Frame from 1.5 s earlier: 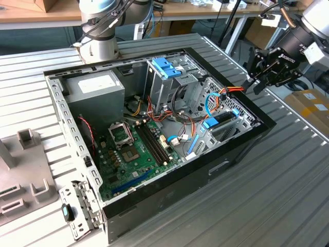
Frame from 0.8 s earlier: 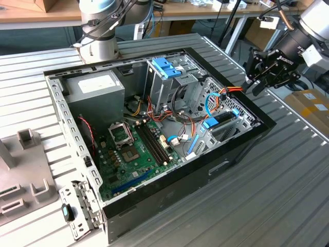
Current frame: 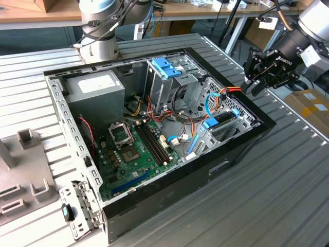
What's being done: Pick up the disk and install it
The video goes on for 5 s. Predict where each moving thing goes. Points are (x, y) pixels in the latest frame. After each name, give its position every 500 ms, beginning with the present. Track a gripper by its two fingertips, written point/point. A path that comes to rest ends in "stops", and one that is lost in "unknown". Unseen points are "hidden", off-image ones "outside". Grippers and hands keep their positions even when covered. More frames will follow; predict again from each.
gripper: (243, 88)/(253, 91) (245, 89)/(251, 91) (247, 90)/(249, 90) (247, 90)/(249, 90) (247, 90)/(249, 91) (245, 90)/(247, 91) (245, 90)/(247, 90) (244, 90)/(246, 91) (243, 91)/(245, 92) stops

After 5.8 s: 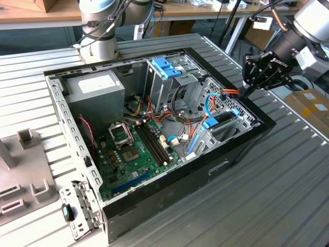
multicolored SATA power cable: (222, 95) (221, 95) (220, 95) (219, 96) (218, 96) (218, 97) (218, 98) (219, 99) (219, 100) (221, 102) (222, 104)
gripper: (242, 92)/(244, 93) (241, 93)/(243, 93) (239, 93)/(241, 94) (238, 94)/(240, 94) (237, 94)/(239, 95) (236, 95)/(238, 95) (236, 96)/(238, 97) (237, 97)/(240, 98) (239, 99)/(241, 99) (240, 100)/(242, 101) (245, 105)/(248, 106)

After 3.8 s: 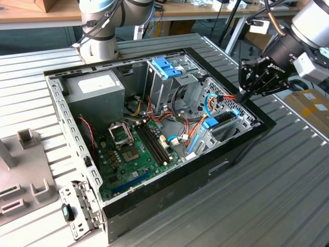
multicolored SATA power cable: (219, 99) (220, 101) (222, 103) (223, 105) (224, 107) (224, 106) stops
gripper: (238, 98)/(240, 99) (239, 99)/(242, 100) (241, 101)/(243, 102) (245, 107)/(247, 108) (245, 107)/(247, 108) (245, 107)/(247, 108) (245, 106)/(247, 108) (244, 107)/(246, 108) (243, 107)/(245, 108) stops

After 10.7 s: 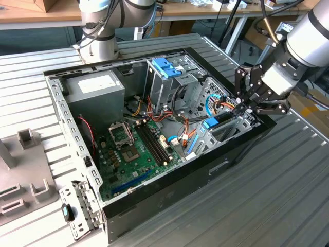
gripper: (238, 109)/(240, 111) (238, 109)/(240, 111) (239, 109)/(241, 111) (240, 109)/(242, 111) (241, 109)/(242, 111) (241, 109)/(243, 111) (242, 109)/(244, 111) (243, 109)/(244, 111) stops

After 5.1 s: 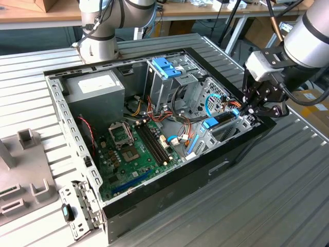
multicolored SATA power cable: (227, 105) (226, 106) (225, 106) (223, 106) (220, 105) (218, 104) stops
gripper: (245, 110)/(246, 112) (244, 111)/(245, 113) (241, 113)/(243, 115) (237, 111)/(239, 113) (233, 110)/(235, 112) (230, 107)/(231, 109) stops

